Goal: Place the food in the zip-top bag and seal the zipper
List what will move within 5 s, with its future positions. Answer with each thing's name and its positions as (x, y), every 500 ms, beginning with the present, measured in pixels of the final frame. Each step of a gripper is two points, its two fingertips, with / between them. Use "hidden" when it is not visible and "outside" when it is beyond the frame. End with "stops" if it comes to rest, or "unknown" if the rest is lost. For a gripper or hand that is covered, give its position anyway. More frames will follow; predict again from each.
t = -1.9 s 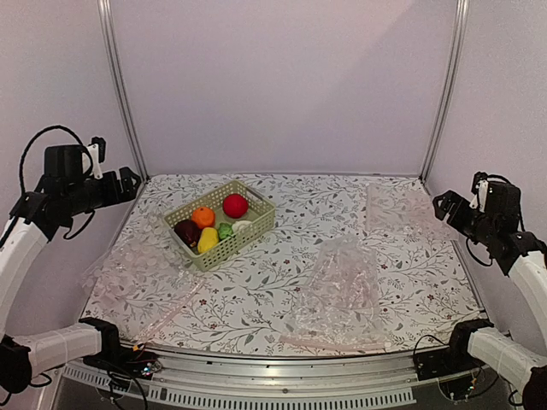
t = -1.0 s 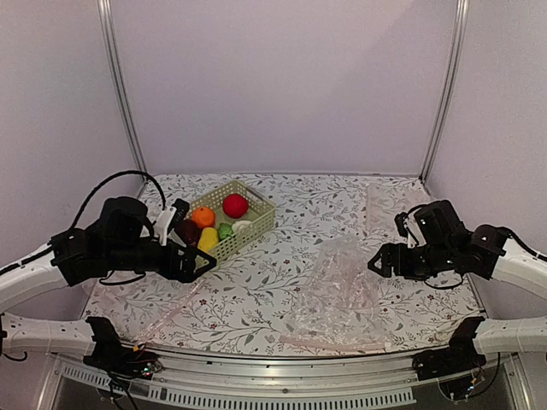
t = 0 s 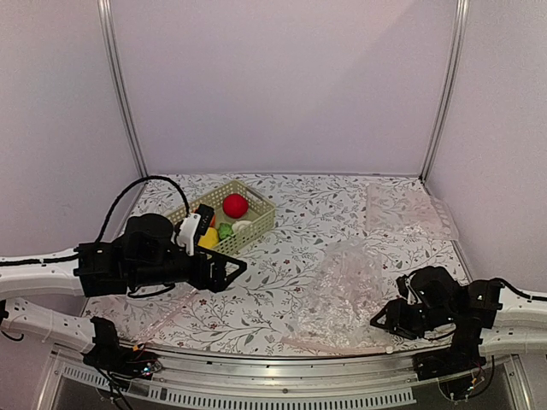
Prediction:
clear zip-top bag with pink zipper: (340, 298) (336, 296) (329, 275) (313, 238) (316, 247) (318, 250) (318, 251) (319, 251) (321, 248) (316, 249) (296, 257)
robot's left gripper: (219, 257)/(246, 267) (220, 257)/(243, 266) (230, 252)/(249, 271) (255, 244)/(278, 282) (277, 248)/(293, 276) (291, 259)/(302, 281) (299, 258)/(307, 272) (301, 258)/(305, 266) (302, 254)/(302, 254) (280, 225)/(280, 225) (254, 233)/(254, 233)
robot's right gripper: (372, 323)/(385, 329) (368, 321)/(372, 323) (355, 277)/(355, 277) (315, 232)/(315, 232) (313, 235)/(313, 235) (313, 235)/(313, 235) (313, 236)/(313, 236) (313, 236)/(313, 236) (312, 222)/(325, 234) (331, 191)/(347, 195) (288, 229)/(301, 219)

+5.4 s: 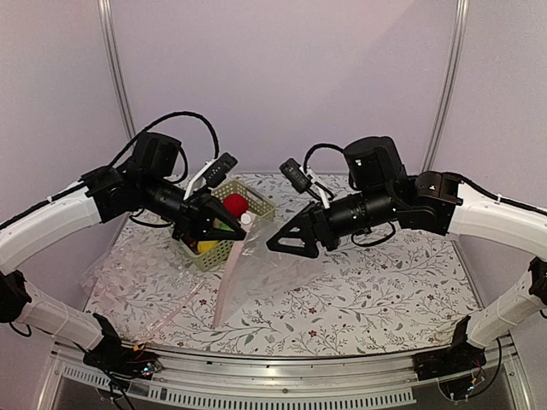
clear zip-top bag with pink zipper: (278, 264) (283, 269) (289, 277) (294, 283) (293, 285) (290, 286) (288, 281) (286, 283) (274, 266) (279, 269) (285, 271)
robot's right gripper: (269, 246)/(281, 235) (267, 227)/(278, 213) (261, 245)/(268, 233) (262, 239)/(262, 239) (258, 243)/(258, 243) (257, 244)/(257, 244) (259, 240)/(259, 240) (260, 232)/(264, 228) (251, 234)/(257, 227) (252, 236)/(252, 236) (255, 232)/(255, 232)

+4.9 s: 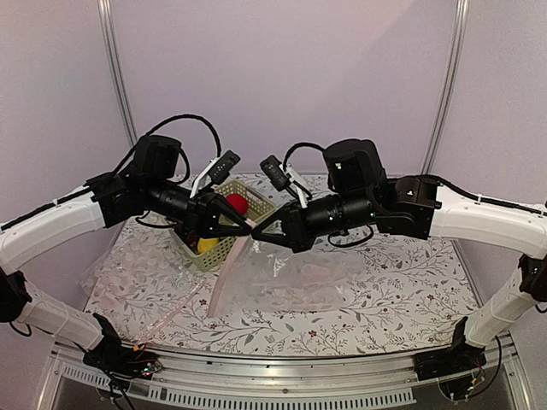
clear zip-top bag with pink zipper: (284, 274) (289, 269) (292, 266) (295, 264) (297, 264) (298, 264) (300, 264) (298, 262) (297, 257) (297, 253) (292, 261)
robot's left gripper: (251, 230)/(250, 231) (252, 226)/(251, 227) (254, 221)/(254, 222) (256, 218)/(255, 219) (258, 218)/(258, 219) (260, 218)/(260, 219) (260, 218)/(260, 219) (261, 220)/(261, 221) (261, 219)/(261, 221) (263, 219)/(263, 220) (260, 226)/(260, 227)
robot's right gripper: (253, 234)/(253, 234) (256, 229)/(256, 229) (259, 224)/(259, 224) (262, 220)/(262, 220) (265, 218)/(265, 218) (270, 214)/(270, 214) (273, 210)/(273, 210) (281, 203)/(281, 203) (288, 195)/(288, 195) (292, 192)/(292, 192) (288, 185)/(291, 184)

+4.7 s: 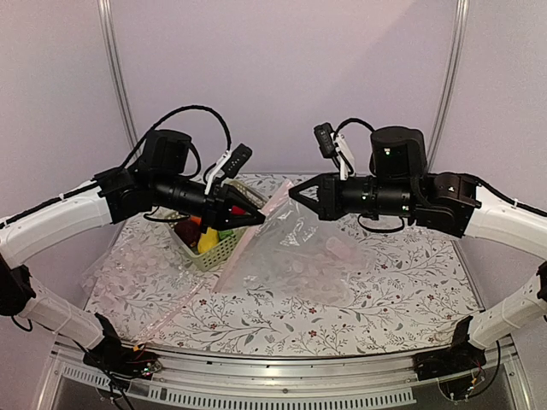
clear zip-top bag with pink zipper: (297, 252) (289, 265) (287, 271) (288, 274) (289, 262) (299, 248) (310, 237) (321, 229) (329, 227) (338, 225) (339, 229)
robot's left gripper: (263, 218)/(263, 219) (258, 236)/(258, 237) (259, 241)/(259, 243) (259, 243)/(259, 244) (264, 229)/(264, 231) (266, 221)/(266, 222) (267, 221)/(267, 222) (269, 221)/(269, 223) (268, 224)/(268, 226) (268, 237)/(268, 238) (266, 239)/(266, 240)
robot's right gripper: (294, 190)/(294, 190) (283, 175)/(293, 171) (271, 211)/(280, 204) (273, 214)/(273, 214) (284, 199)/(284, 199) (309, 174)/(309, 174) (319, 170)/(319, 170) (338, 158)/(338, 158) (353, 154)/(353, 154) stops

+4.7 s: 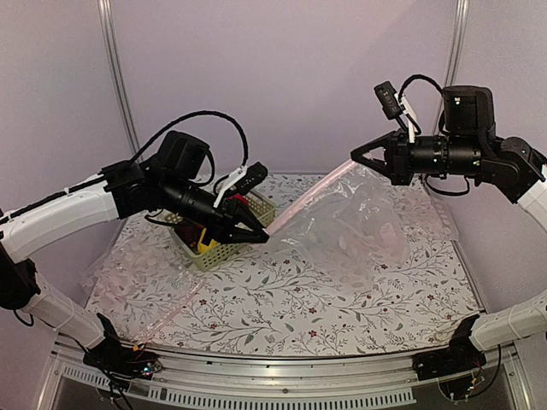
clear zip-top bag with pink zipper: (339, 225) (338, 231) (338, 237) (330, 257) (322, 271) (321, 273) (320, 279) (315, 291) (309, 303) stops
robot's left gripper: (267, 238)/(267, 240) (265, 238)/(265, 240) (256, 238)/(254, 260) (261, 237)/(257, 252) (272, 254)/(269, 265) (277, 265)/(276, 274) (283, 271)/(284, 277) (283, 265)/(283, 266) (255, 247)/(264, 254) (216, 251)/(234, 252) (210, 253)/(230, 253)
robot's right gripper: (355, 153)/(355, 153) (355, 153)/(355, 153) (337, 172)/(337, 172) (315, 215)/(315, 215) (308, 223)/(308, 223) (303, 225)/(304, 225) (294, 226)/(295, 225) (309, 214)/(323, 202) (328, 231)/(350, 221) (268, 293)/(300, 275) (263, 319)/(293, 299)

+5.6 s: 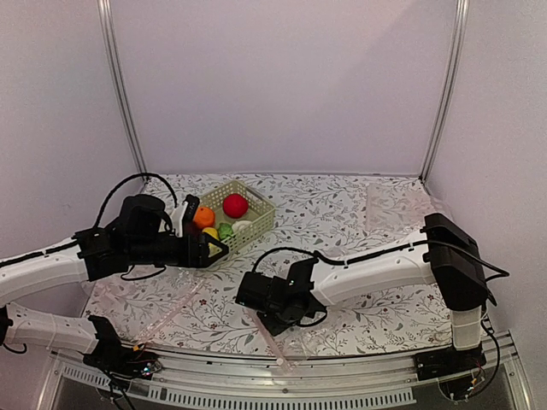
clear zip-top bag with pink zipper: (309, 303) (301, 291) (300, 252) (296, 248) (293, 249) (291, 246) (283, 240) (271, 238) (272, 236) (277, 237) (279, 238)
robot's left gripper: (209, 250)/(228, 250) (199, 241)/(220, 239) (218, 224)/(223, 229) (242, 236)/(249, 237) (254, 235)/(258, 235) (258, 236)/(260, 236) (247, 234)/(247, 234) (240, 232)/(240, 232) (248, 226)/(248, 226) stops
robot's right gripper: (276, 317)/(281, 314) (282, 291)/(282, 291) (285, 245)/(285, 245) (280, 242)/(280, 242) (278, 245)/(278, 245) (278, 242)/(278, 242) (289, 228)/(289, 228) (286, 232)/(297, 228) (274, 214)/(298, 208) (256, 231)/(282, 223) (255, 225)/(278, 218)

